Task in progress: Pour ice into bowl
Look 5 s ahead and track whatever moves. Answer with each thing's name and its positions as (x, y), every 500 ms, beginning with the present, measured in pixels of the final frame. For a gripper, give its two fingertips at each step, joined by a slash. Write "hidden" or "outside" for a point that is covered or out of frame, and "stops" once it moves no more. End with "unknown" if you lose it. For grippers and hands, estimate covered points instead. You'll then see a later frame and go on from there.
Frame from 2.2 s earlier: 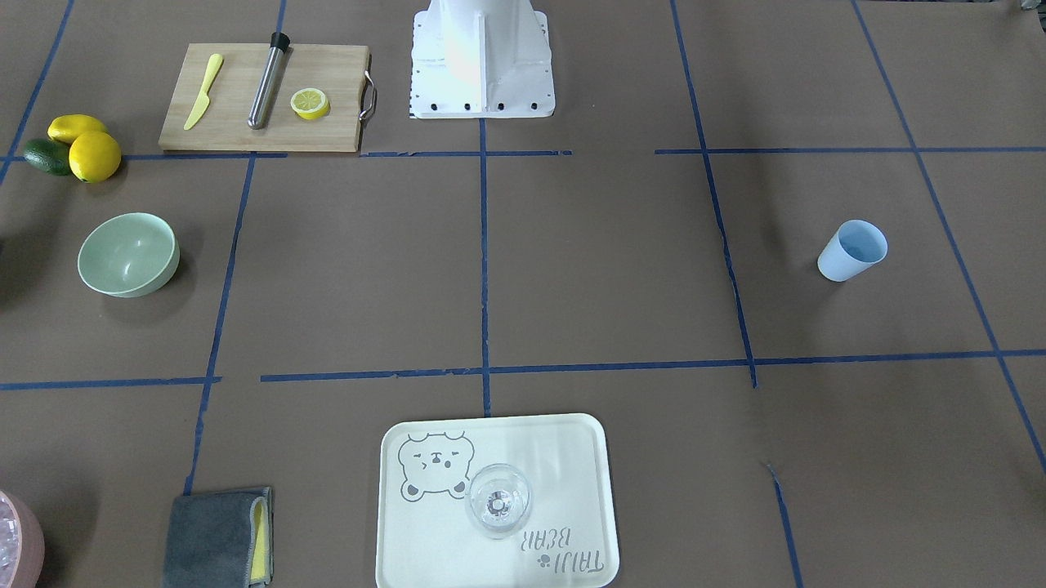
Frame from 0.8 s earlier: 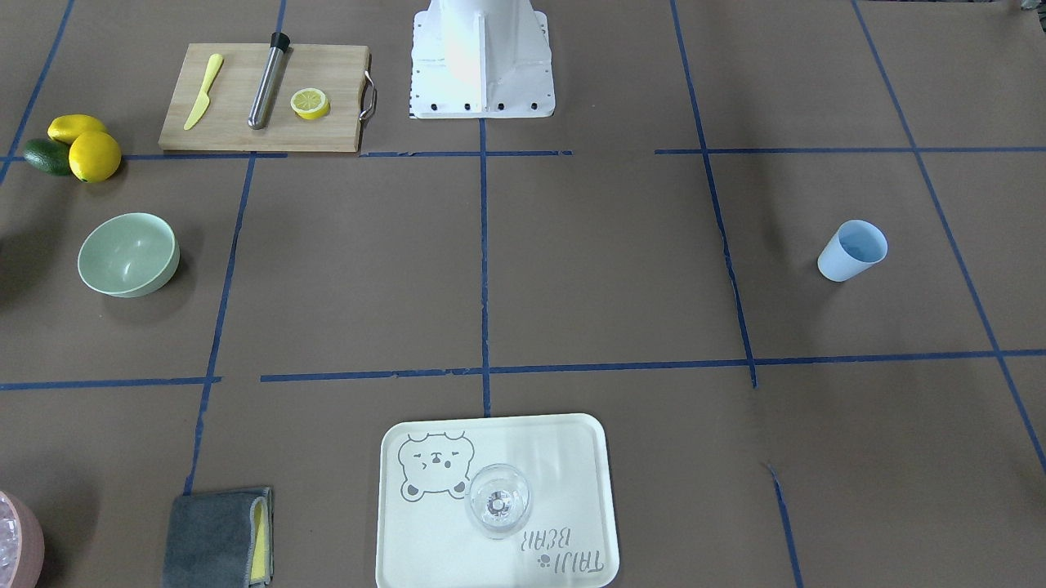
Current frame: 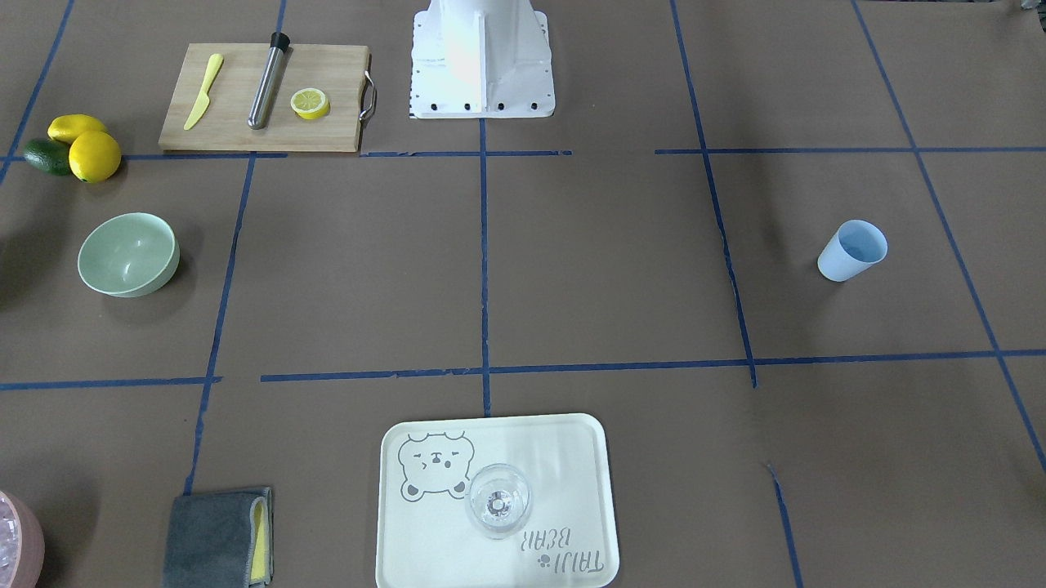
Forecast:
green bowl: (129, 255) (129, 255) (129, 255) (132, 255) (138, 255) (184, 252) (258, 247) (402, 224) (480, 233) (544, 249) (562, 261)
robot's right gripper: outside outside (93, 248)/(38, 258) (116, 254)/(62, 261) (110, 265)/(83, 268) (121, 266)/(117, 267) (216, 264)/(213, 264) (369, 237)/(366, 238) (478, 233)/(475, 233) (523, 256)/(520, 256) (524, 269)/(517, 268)

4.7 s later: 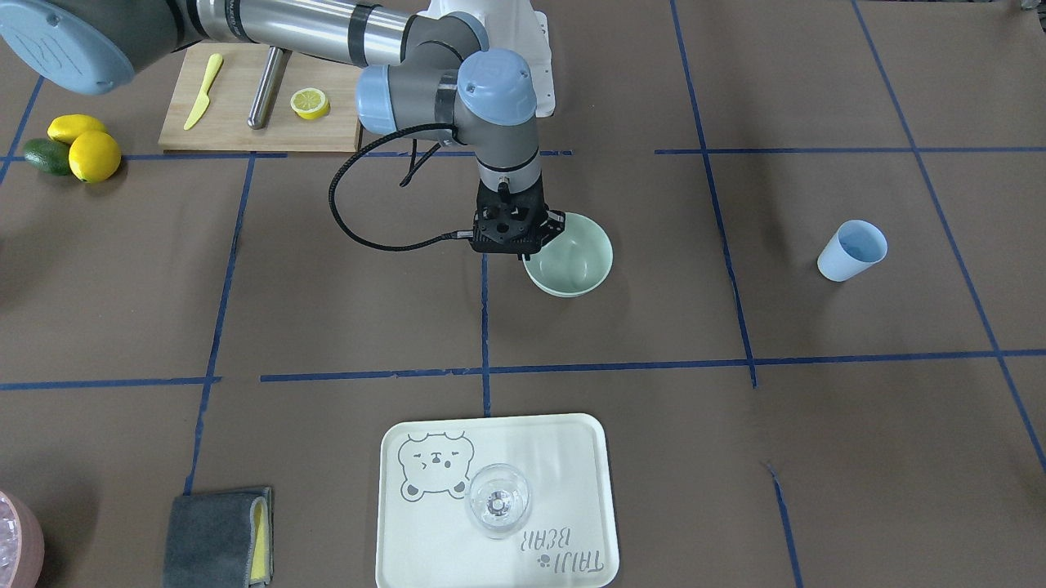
robot's left gripper: outside outside outside outside outside outside outside/(1029, 214) (1021, 248)/(947, 227) (955, 238)/(889, 225) (914, 226)/(855, 218) (898, 220)/(843, 215)
robot's right gripper: (526, 259)/(523, 259) (529, 275)/(511, 274) (505, 268)/(444, 273) (344, 284)/(274, 300) (82, 312)/outside outside outside outside outside stops

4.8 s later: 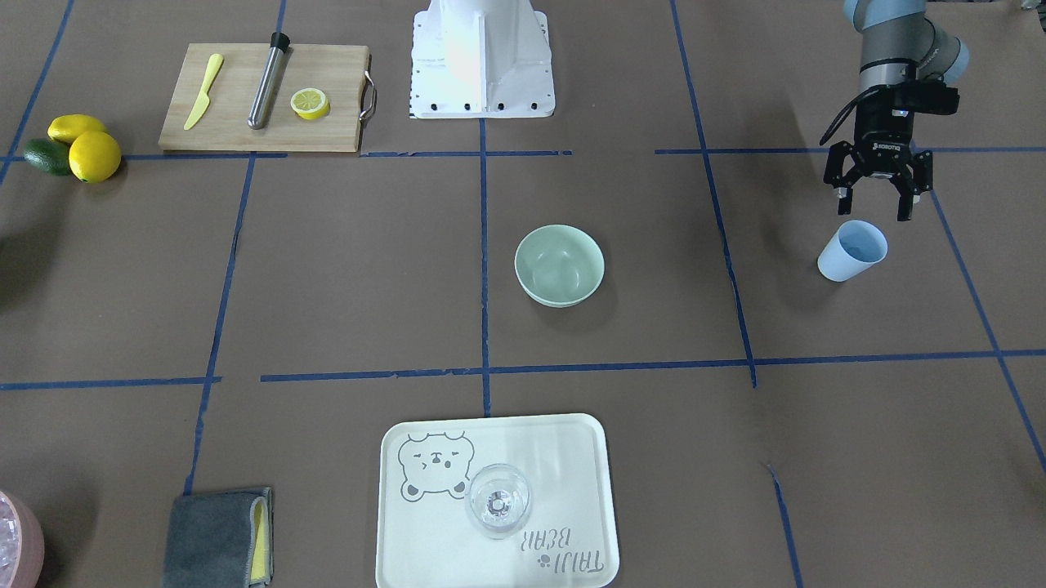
light blue cup: (852, 250) (852, 250) (852, 250) (853, 251) (856, 252) (859, 253) (866, 255) (871, 258) (872, 262) (863, 264) (842, 263)
ice cubes: hidden hidden hidden hidden hidden hidden hidden hidden hidden (863, 272) (842, 272)
robot's left gripper: (903, 222)/(847, 216) (890, 222)/(835, 217) (877, 232)/(824, 228) (870, 239)/(817, 235) (884, 246)/(831, 245) (882, 254)/(829, 253) (893, 263)/(840, 264) (881, 278)/(828, 279) (888, 285)/(839, 287) (876, 288)/(838, 288) (860, 289)/(817, 285)

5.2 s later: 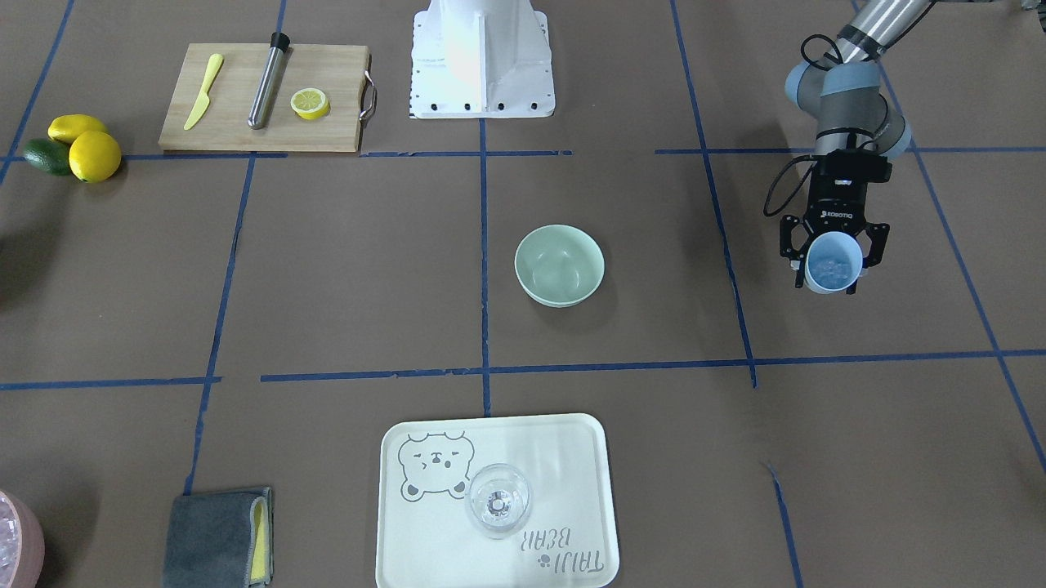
light blue cup: (832, 263) (760, 274) (700, 278) (664, 269) (628, 259) (619, 258) (615, 258) (612, 257) (616, 253) (626, 247) (639, 241)
ice cubes: (832, 271) (760, 283) (713, 291) hidden hidden hidden hidden (557, 279) stops
robot's left gripper: (849, 294)/(802, 289) (786, 305)/(739, 296) (722, 319)/(679, 311) (677, 309)/(644, 302) (634, 287)/(614, 286) (621, 284)/(615, 289) (613, 283)/(620, 291) (609, 280)/(620, 289) (608, 277)/(619, 286) (616, 263)/(616, 273) (651, 273)/(625, 272)

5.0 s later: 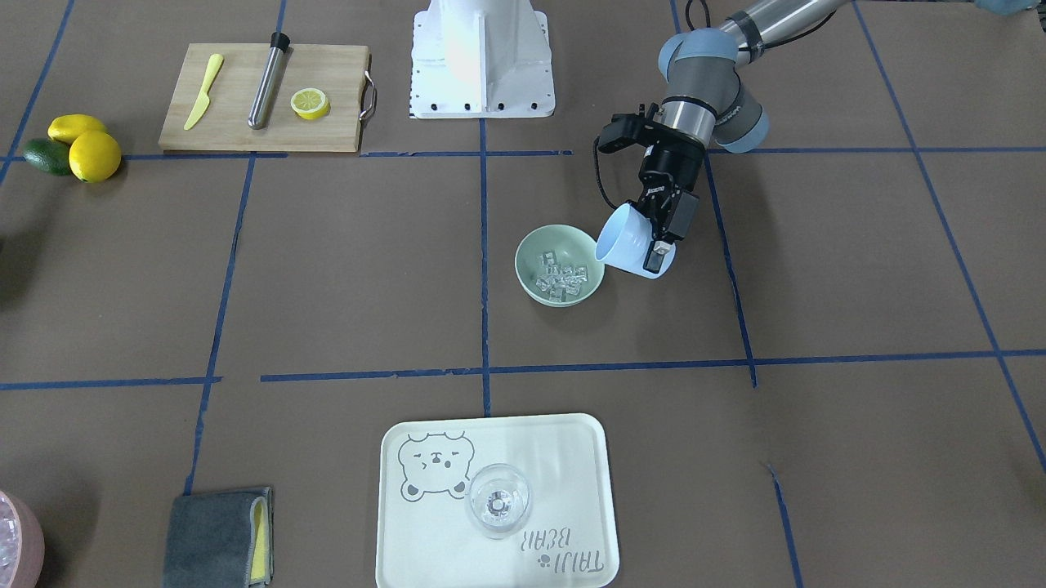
light blue cup: (634, 242) (703, 236) (771, 230) (840, 224) (851, 233) (861, 242) stops
robot's left gripper: (648, 272)/(625, 272) (679, 271)/(636, 259) (741, 263)/(698, 250) (847, 257)/(804, 249) (872, 266)/(832, 261) (873, 274)/(835, 271) (874, 279)/(838, 277) (867, 277)/(830, 276) (867, 275)/(826, 274) (877, 270)/(826, 269) (880, 268)/(829, 267)

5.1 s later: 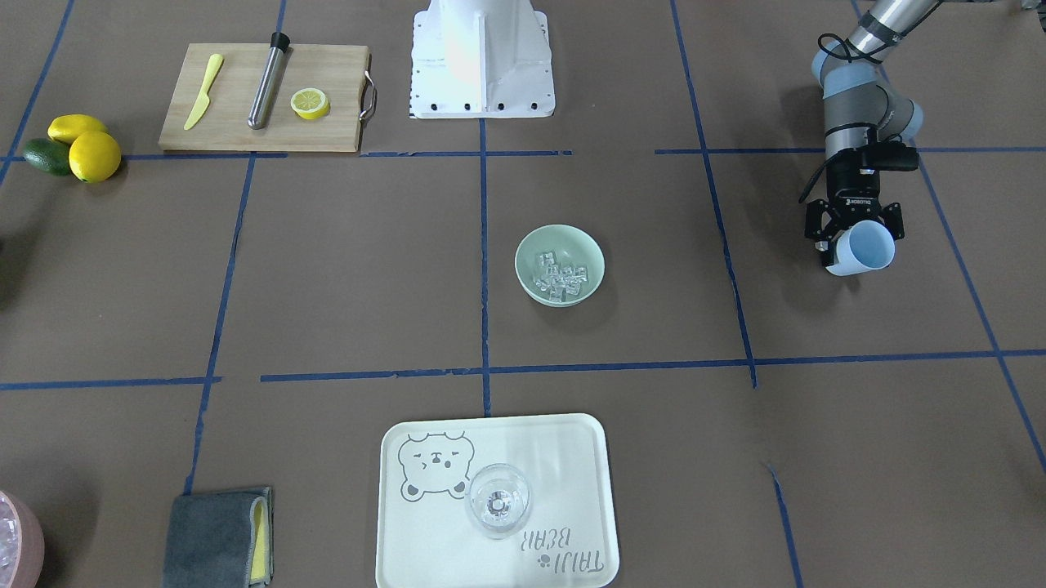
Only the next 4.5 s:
robot's left gripper: (879, 268)/(827, 266) (872, 264)/(821, 261) (905, 245)/(852, 241) (912, 232)/(858, 226) (887, 225)/(828, 212) (918, 252)/(851, 239) (1019, 280)/(940, 266) outside/(1025, 270) outside outside
robot's right gripper: outside outside outside outside outside outside outside outside (116, 220)/(43, 246) (334, 205)/(271, 222)

